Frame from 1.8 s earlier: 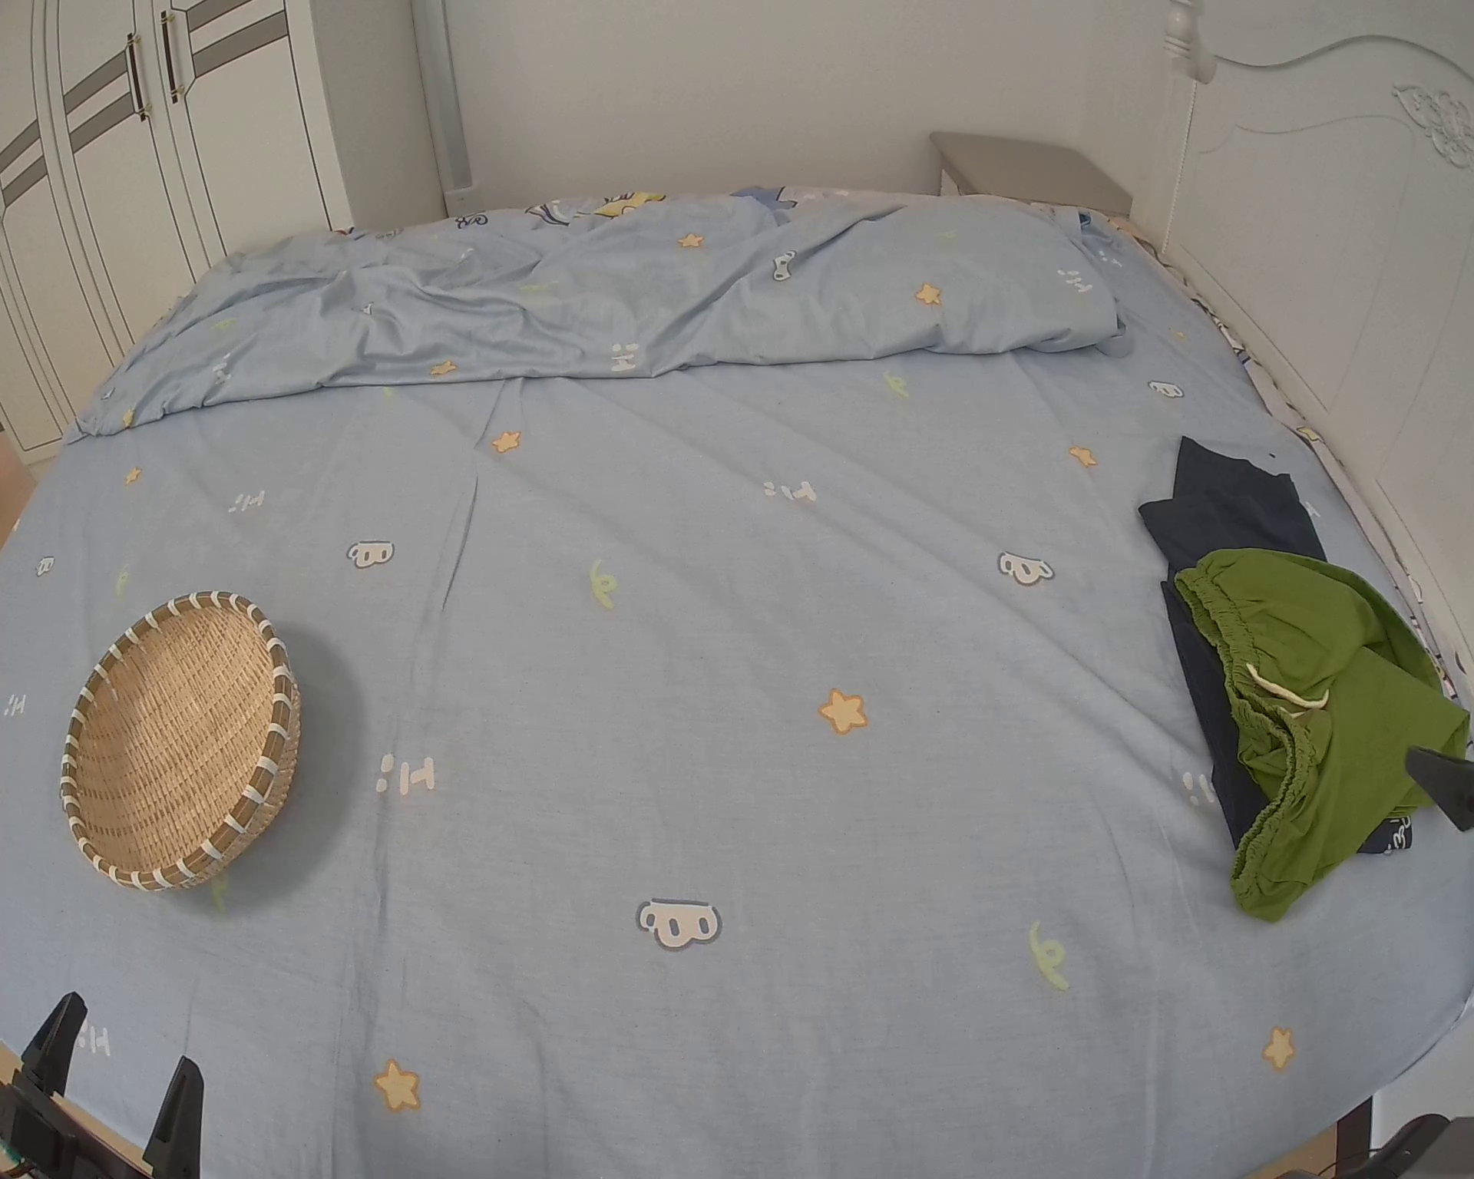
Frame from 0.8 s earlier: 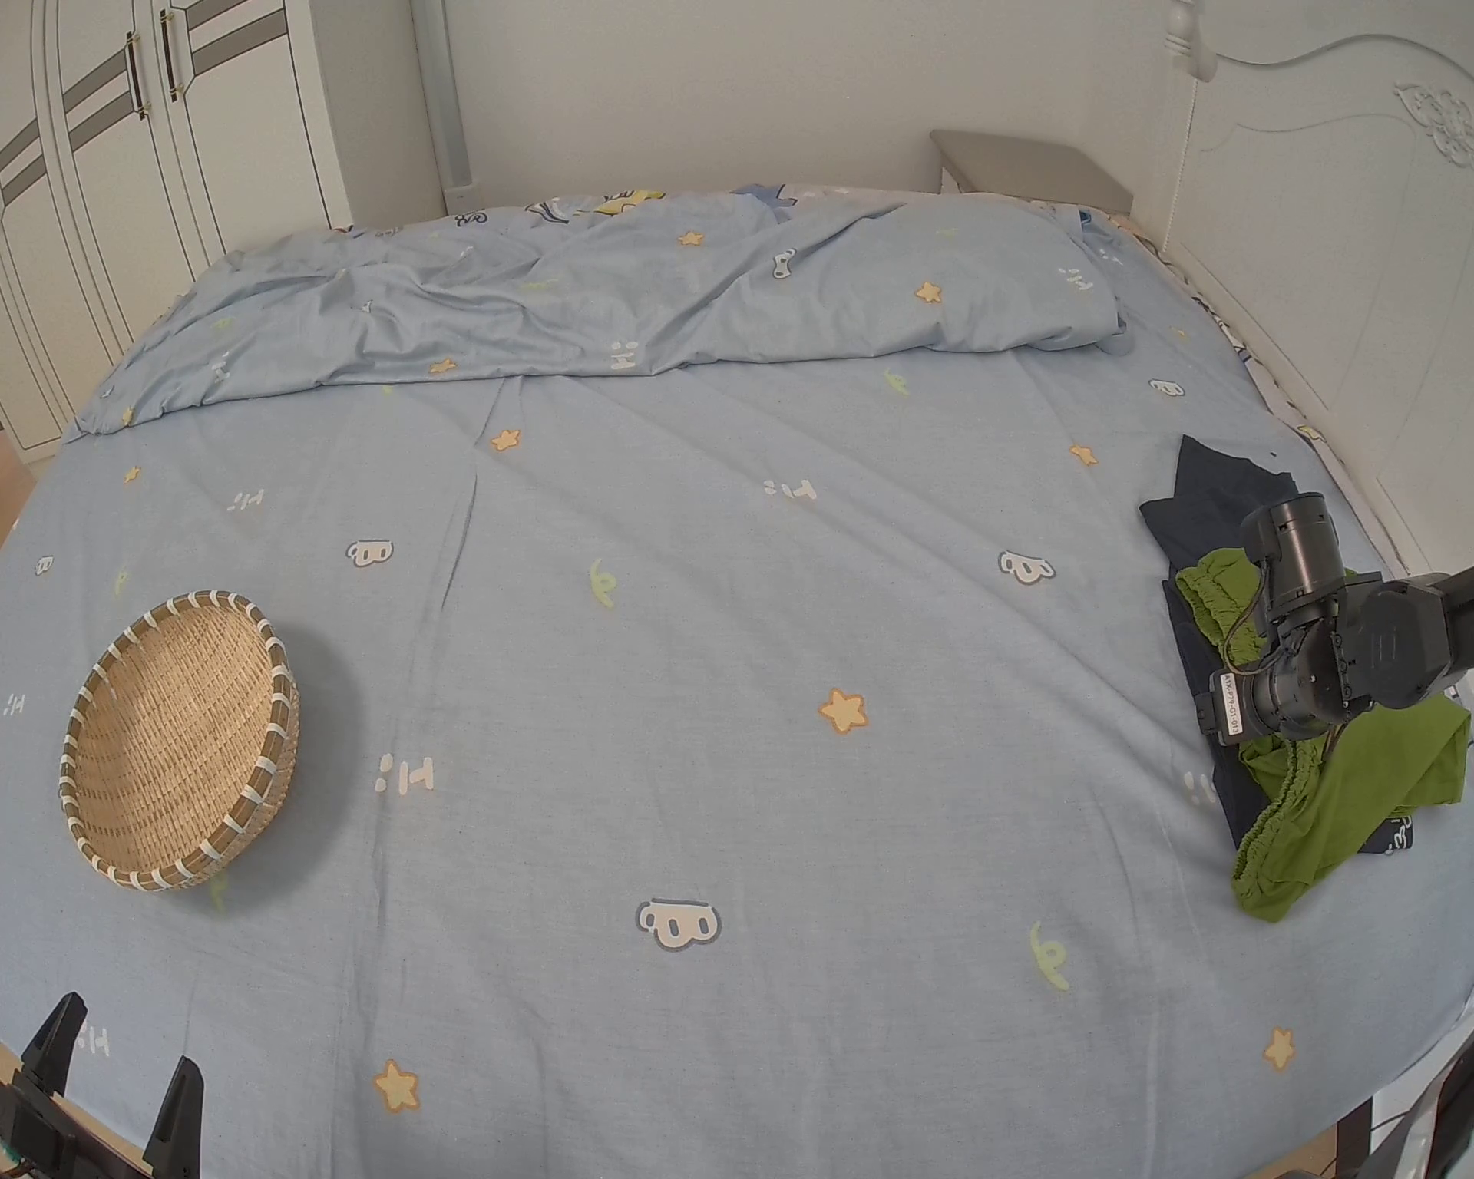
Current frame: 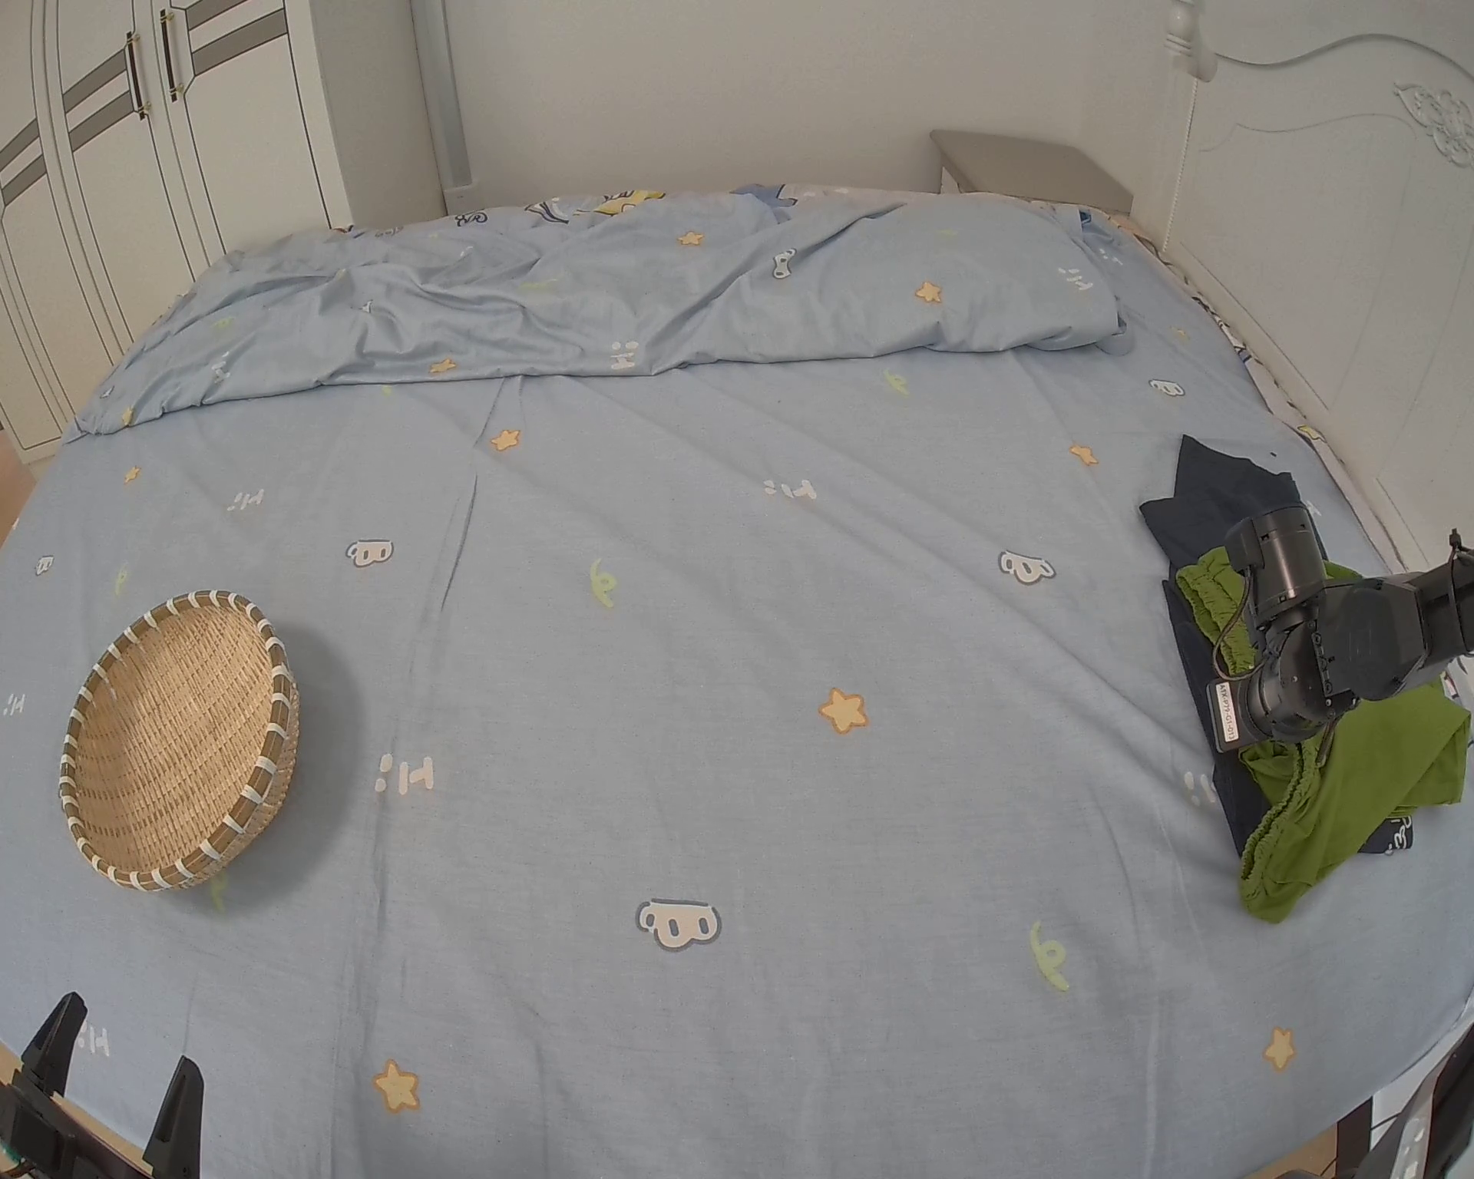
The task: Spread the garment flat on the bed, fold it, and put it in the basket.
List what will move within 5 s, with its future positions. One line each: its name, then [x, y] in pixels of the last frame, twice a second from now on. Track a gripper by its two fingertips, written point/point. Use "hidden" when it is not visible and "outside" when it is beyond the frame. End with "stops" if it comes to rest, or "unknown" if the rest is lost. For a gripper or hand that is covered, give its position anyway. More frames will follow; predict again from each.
green drawstring shorts: [1331, 714] [1334, 693] [1253, 702] [1047, 745] [948, 787] [935, 805] stops
robot's left gripper: [74, 989]/[182, 1055] [74, 989]/[181, 1055] [74, 989]/[181, 1055] [74, 989]/[182, 1056] [74, 989]/[183, 1057] [74, 989]/[183, 1057] [46, 969]/[148, 1036] [89, 863]/[168, 962] [389, 839]/[476, 918] [620, 918]/[702, 995] [656, 935]/[736, 1005]
robot's right gripper: [1247, 710]/[1257, 707] [1251, 577]/[1262, 575] [1128, 538]/[1141, 542] [863, 505]/[880, 511] [682, 685]/[698, 690] [645, 766]/[770, 786] [671, 704]/[828, 740] [845, 475]/[982, 570] [986, 541]/[1089, 625] [1080, 600]/[1158, 664] [1102, 603]/[1176, 668]

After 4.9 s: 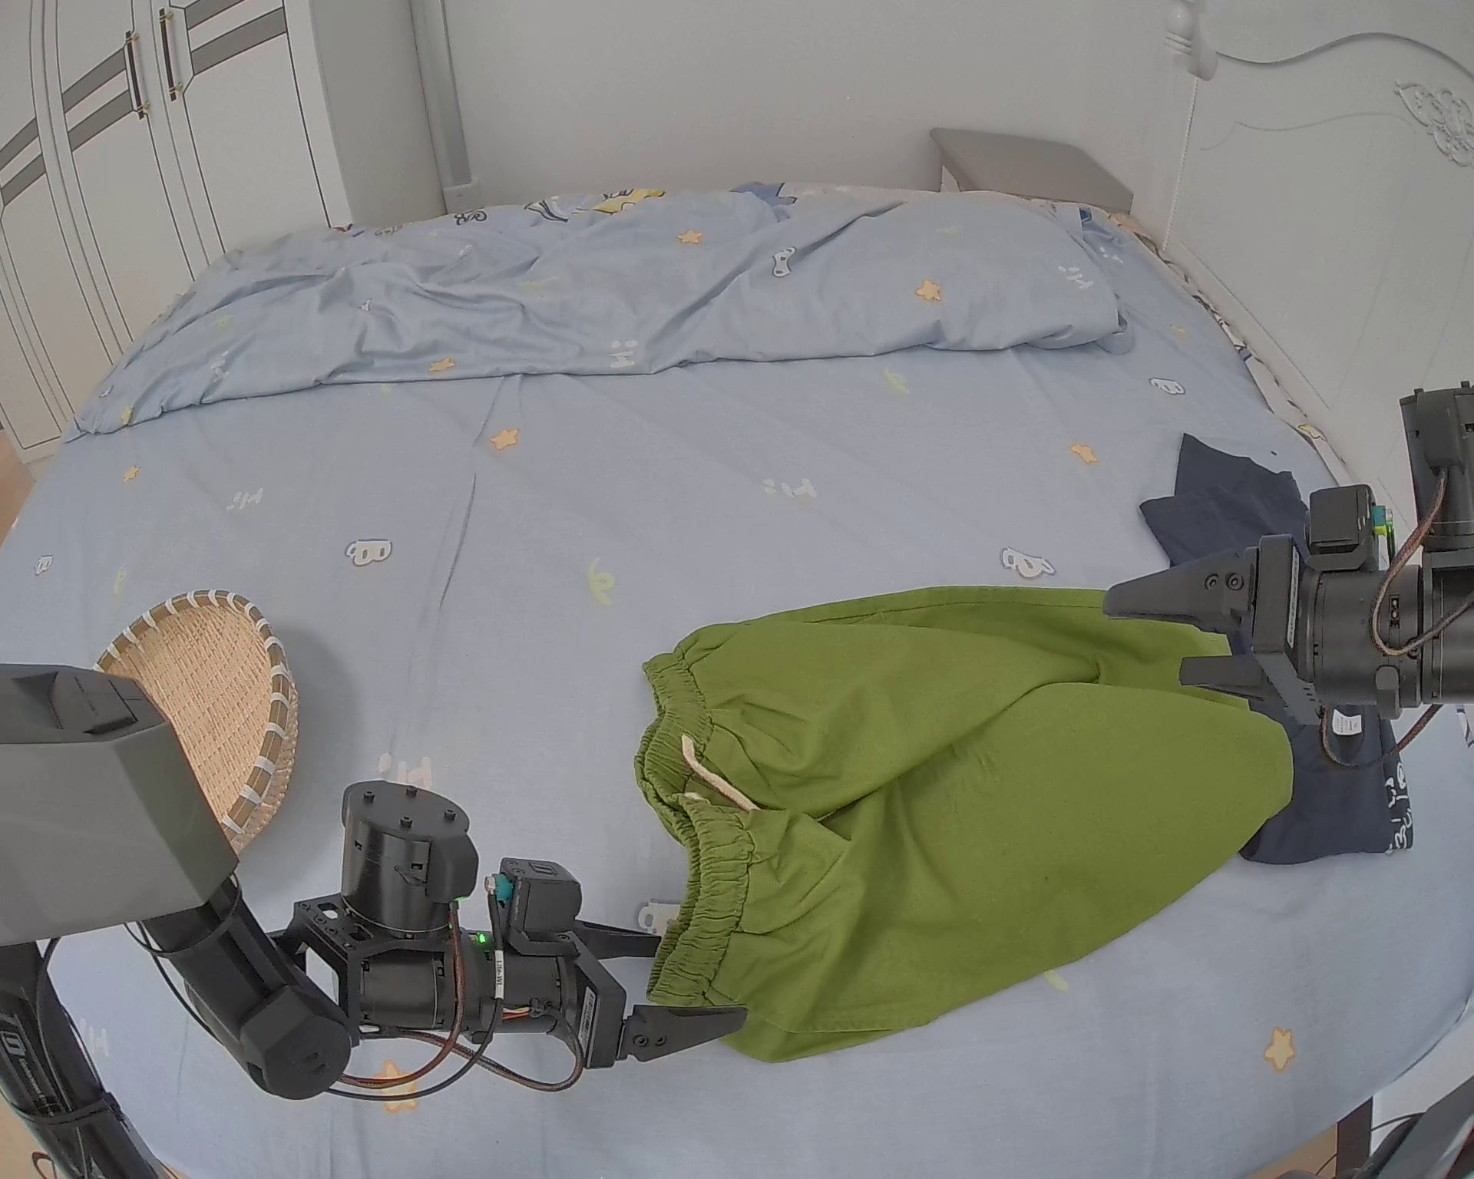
green drawstring shorts: [933, 806] [935, 806] [908, 816] [866, 843] [838, 861] [838, 861] [838, 861] [835, 856] [829, 846] stops
robot's left gripper: [652, 934]/[733, 1005] [698, 969]/[706, 975] [592, 932]/[598, 934] [441, 916]/[444, 915] [425, 892]/[428, 891] [424, 885]/[427, 884] [423, 880]/[427, 879] [422, 877]/[425, 876] [422, 866]/[426, 865] stops
robot's right gripper: [1102, 604]/[1176, 668] [1103, 604]/[1177, 668] [1092, 616]/[1165, 680] [1096, 744]/[1170, 783] [1197, 921]/[1259, 933] [1166, 981]/[1222, 989] [1119, 979]/[1172, 993] [1125, 917]/[1128, 919] [1113, 807]/[1116, 809] [1082, 803]/[1125, 831] [1151, 796]/[1189, 824]

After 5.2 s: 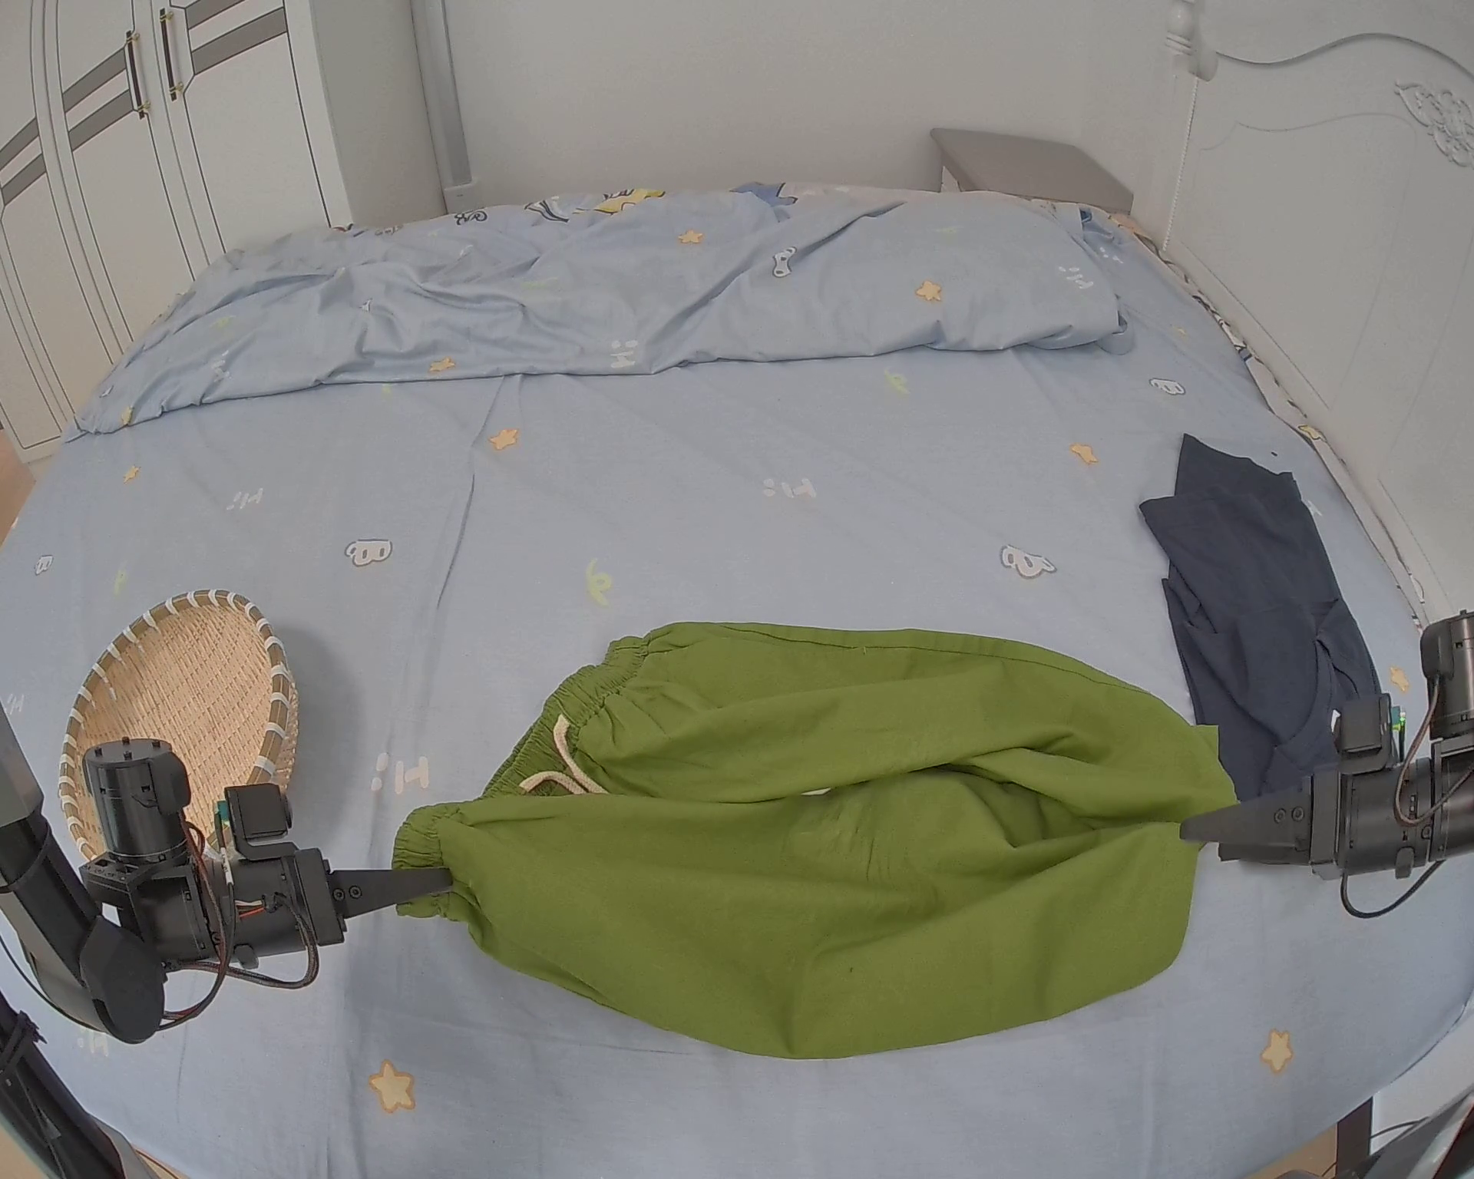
green drawstring shorts: [829, 836] [829, 836] [829, 836] [830, 837] [831, 838] [829, 851] [825, 872] [815, 907] [813, 927] [811, 947] [813, 957]
robot's left gripper: [434, 867]/[437, 866] [436, 866]/[439, 866] [435, 862]/[438, 861] [435, 861]/[438, 860] [435, 861]/[438, 860] [434, 860]/[438, 859] [416, 888]/[419, 885] [399, 1026]/[403, 1022] [384, 1094]/[390, 1094] [392, 1137]/[398, 1138] [393, 1152]/[408, 1154]
robot's right gripper: [1180, 830]/[1216, 846] [1165, 949]/[1206, 945] [1105, 968]/[1149, 938] [1076, 1009]/[1120, 973] [1089, 984]/[1128, 953] [1112, 972]/[1115, 970] [1122, 1024]/[1125, 1024] [1168, 1013]/[1171, 1013] [1189, 1039]/[1192, 1039] [1171, 1066]/[1174, 1066] [1164, 1077]/[1167, 1077]

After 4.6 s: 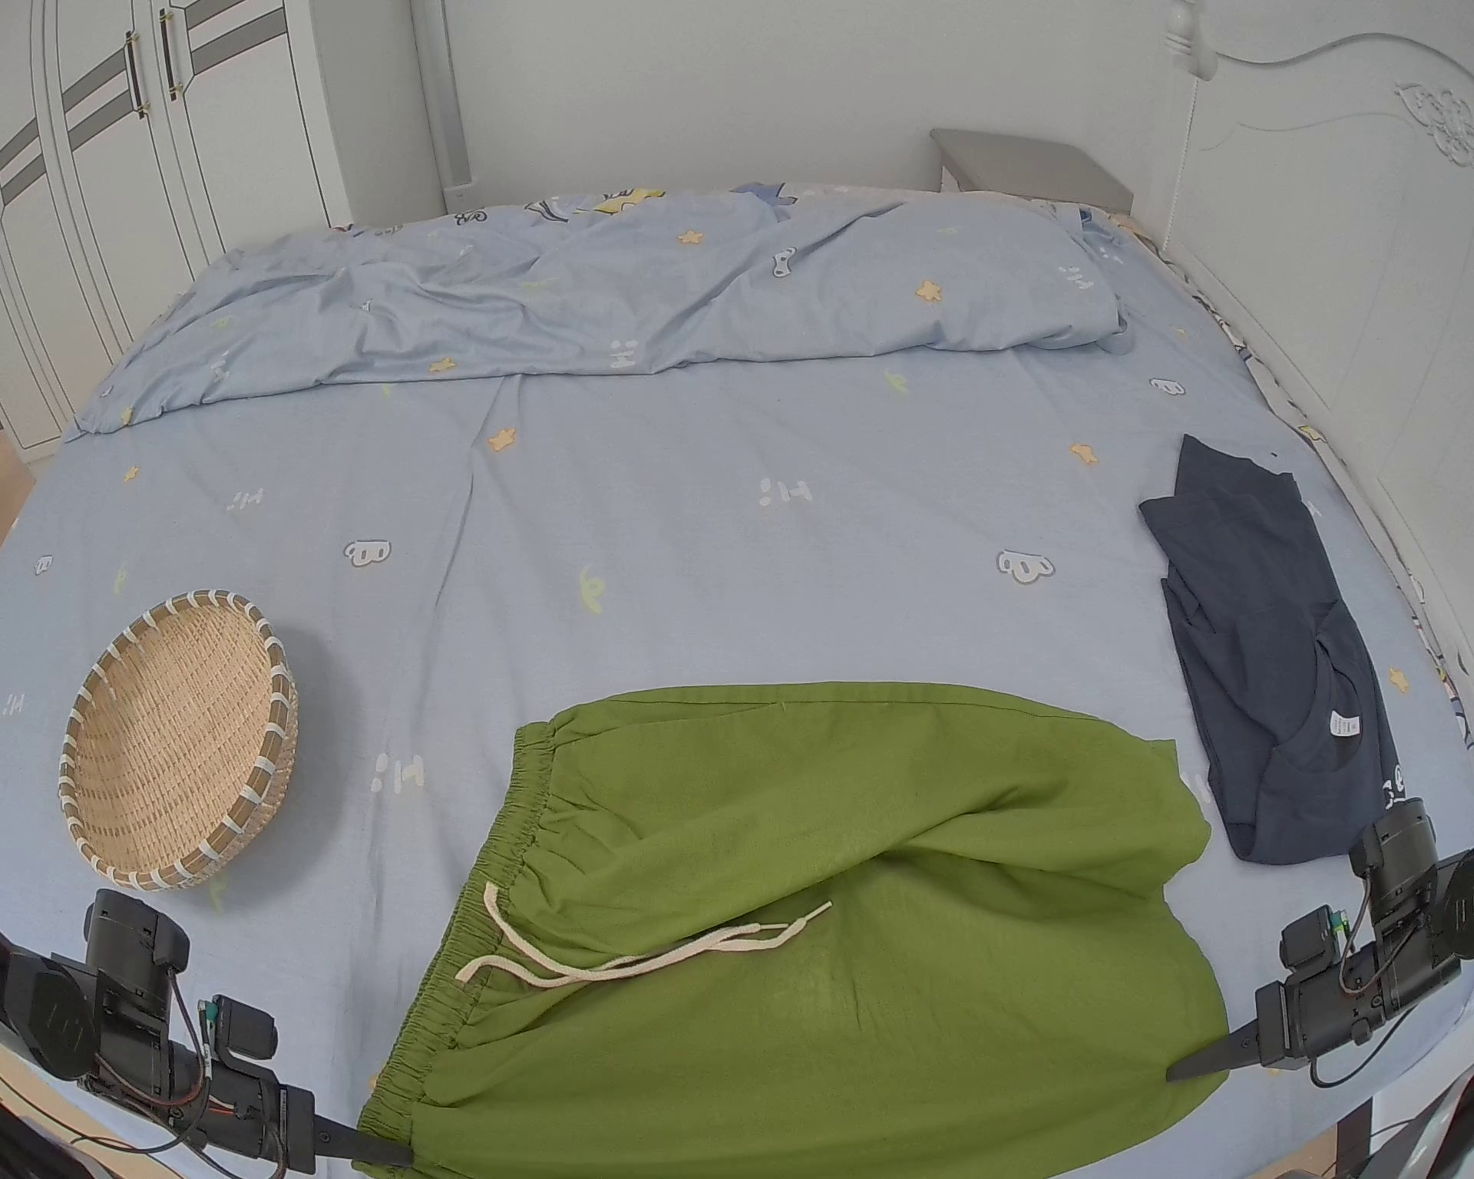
robot's left gripper: [391, 1144]/[398, 1145] [383, 1150]/[421, 1156] [370, 1137]/[433, 1142] [347, 903]/[404, 864] [429, 725]/[489, 668] [493, 749]/[554, 697] [534, 763]/[590, 722] [536, 742]/[543, 736] [492, 709]/[499, 703] stops
robot's right gripper: [1168, 1070]/[1171, 1070] [1161, 1078]/[1167, 1078] [1141, 1071]/[1190, 1068] [1192, 927]/[1237, 924] [1204, 668]/[1245, 682] [1178, 670]/[1222, 687] [1173, 680]/[1217, 696] [1171, 682]/[1215, 699] [1163, 685]/[1209, 705] [1119, 646]/[1168, 675] [1091, 707]/[1141, 736]

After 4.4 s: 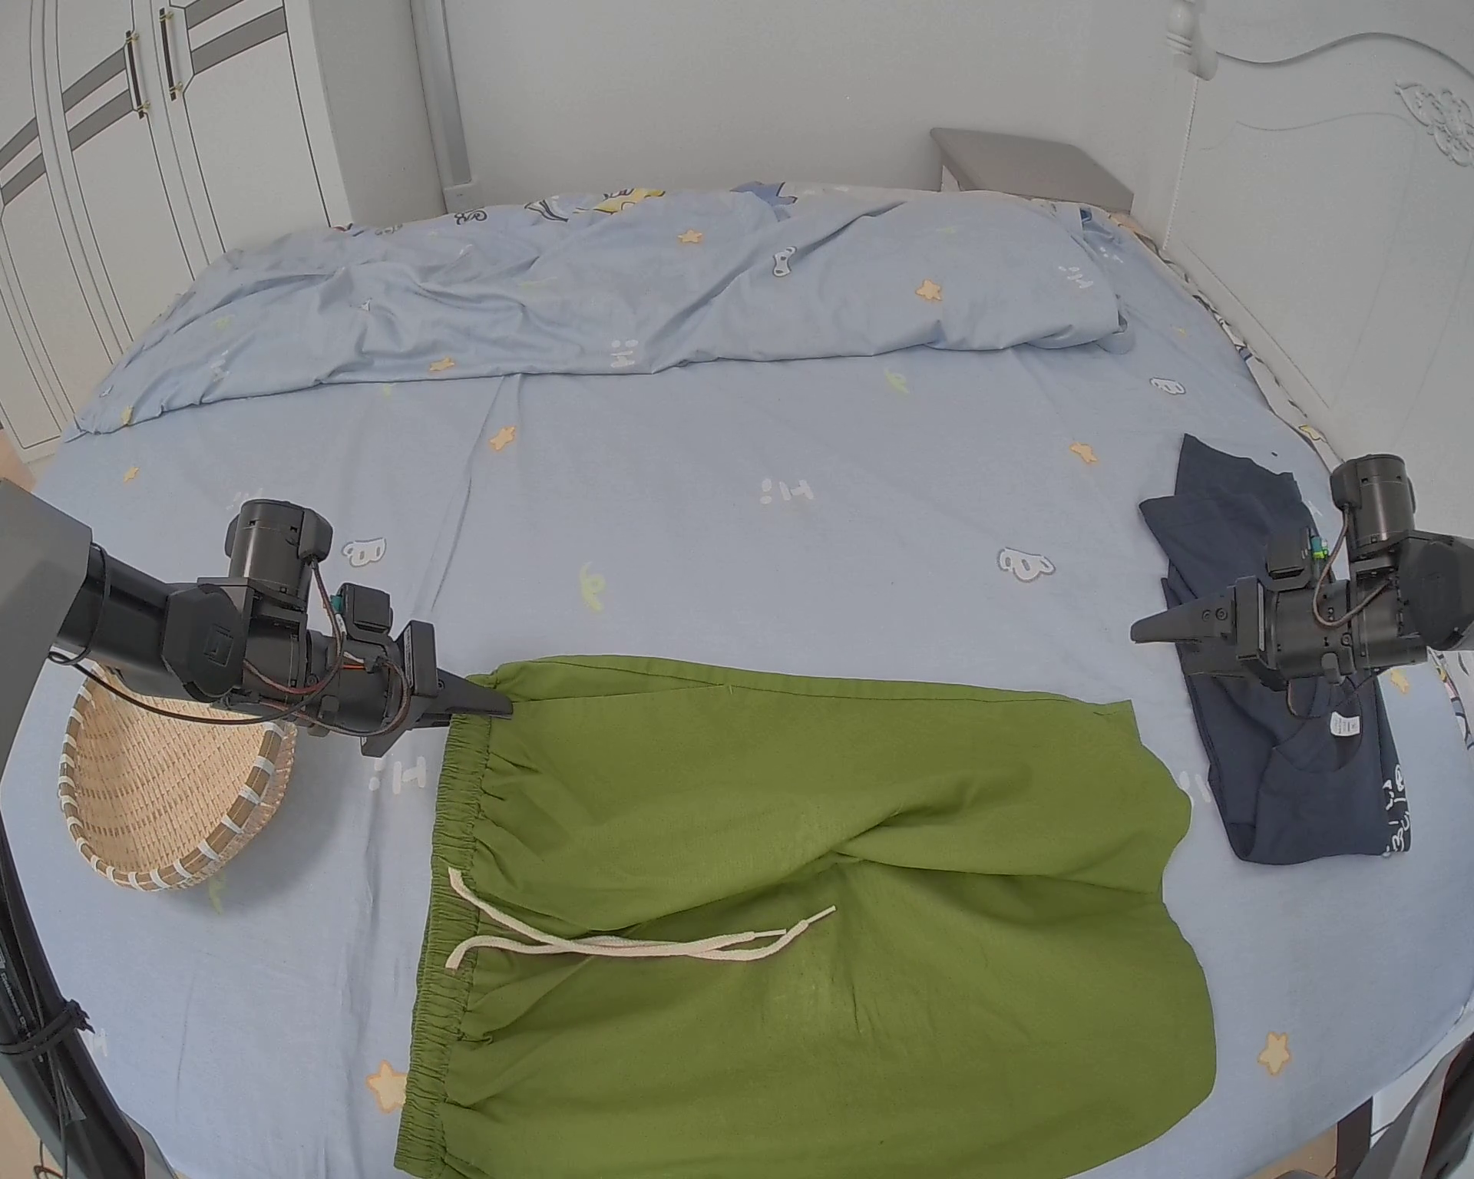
green drawstring shorts: [801, 942] [800, 940] [800, 938] [798, 926] [800, 897] [798, 865] stops
robot's left gripper: [493, 705]/[500, 699] [489, 701]/[496, 694] [491, 701]/[498, 695] [486, 695]/[493, 689] [463, 664]/[470, 658] [439, 642]/[445, 636] [436, 639]/[442, 632] [416, 662]/[466, 618] [407, 656]/[465, 605] [388, 641]/[447, 586] [373, 628]/[432, 572]
robot's right gripper: [1130, 637]/[1178, 666] [1092, 697]/[1143, 726] [1095, 722]/[1123, 739] [1106, 716]/[1109, 718] [1096, 607]/[1100, 609] [1075, 519]/[1079, 521] [1063, 519]/[1067, 521] [1030, 530]/[1081, 551] [1060, 565]/[1120, 595] [1104, 747]/[1163, 766] [1110, 872]/[1167, 871]

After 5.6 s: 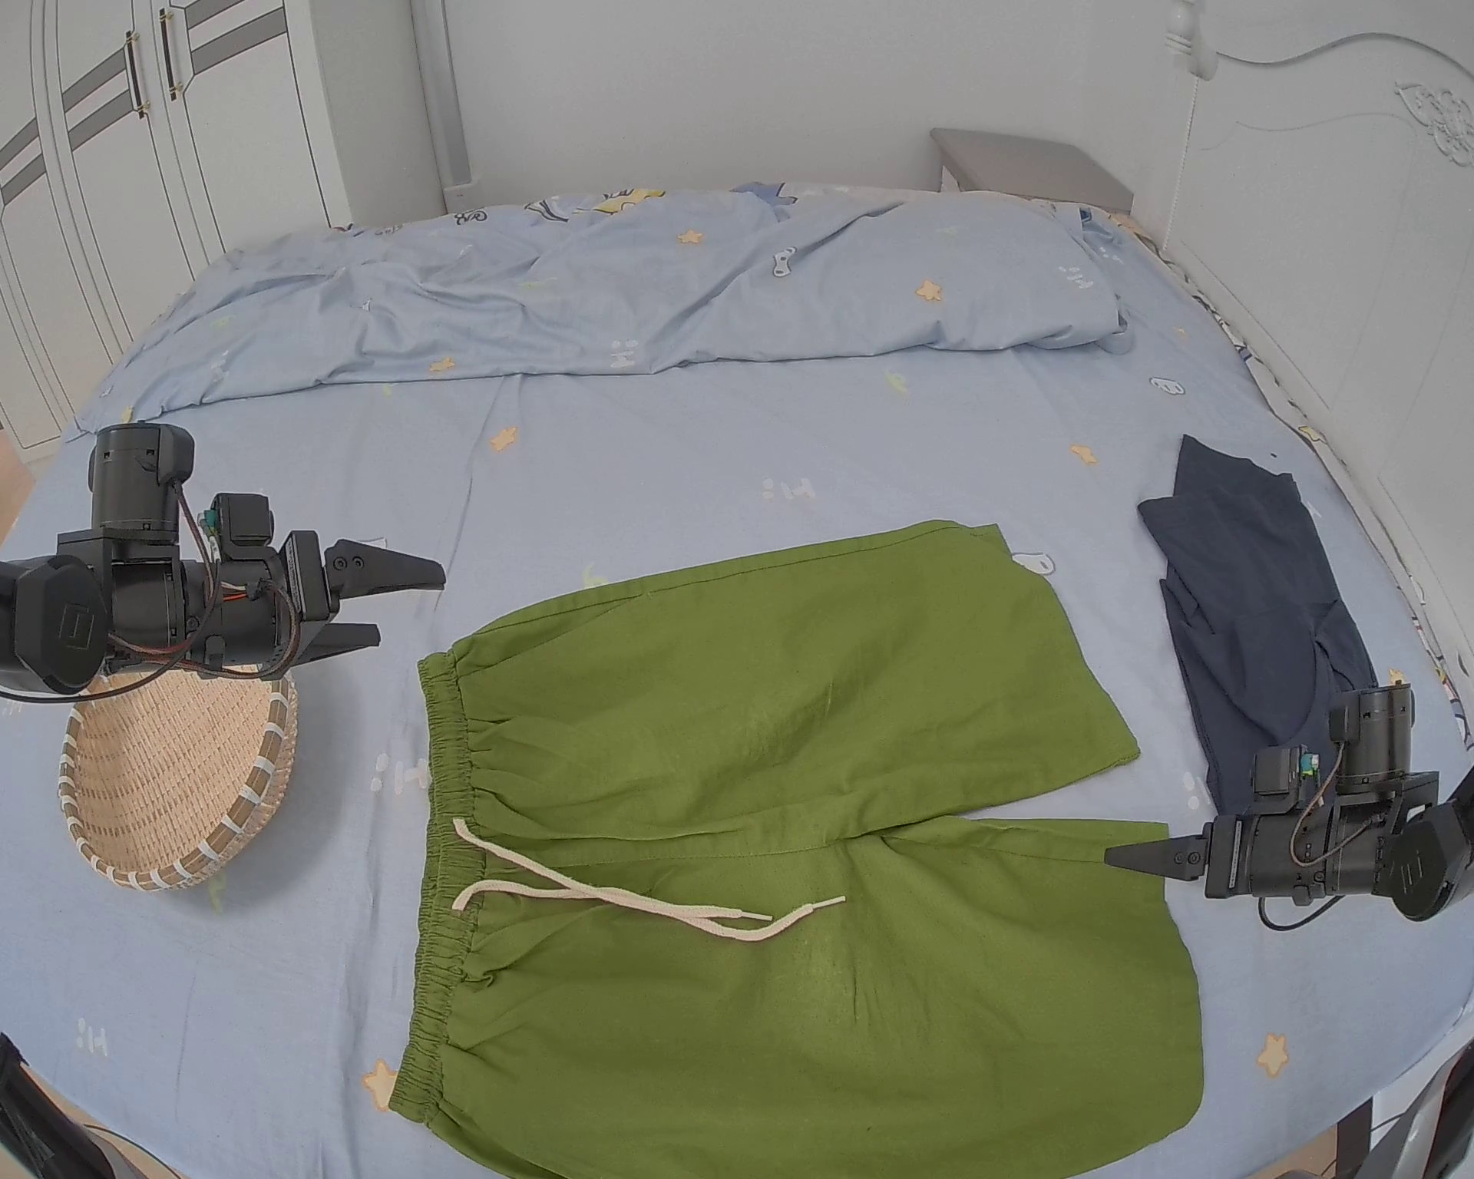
robot's left gripper: [371, 625]/[431, 568] [371, 625]/[431, 569] [371, 625]/[430, 569] [371, 636]/[430, 579] [364, 849]/[423, 801] [369, 1079]/[433, 1069] [420, 1088]/[489, 1082] [429, 1105]/[499, 1096] [452, 1109]/[459, 1108] [422, 1109]/[429, 1108] [416, 1089]/[422, 1088]
robot's right gripper: [1101, 856]/[1155, 850] [1104, 855]/[1134, 852] [1119, 820]/[1124, 820] [1111, 800]/[1139, 801] [1120, 795]/[1173, 800] [1150, 827]/[1201, 824] [1155, 817]/[1204, 811] [1158, 811]/[1207, 805] [1159, 864]/[1208, 856] [1160, 1032]/[1212, 1023] [1142, 1100]/[1198, 1080]

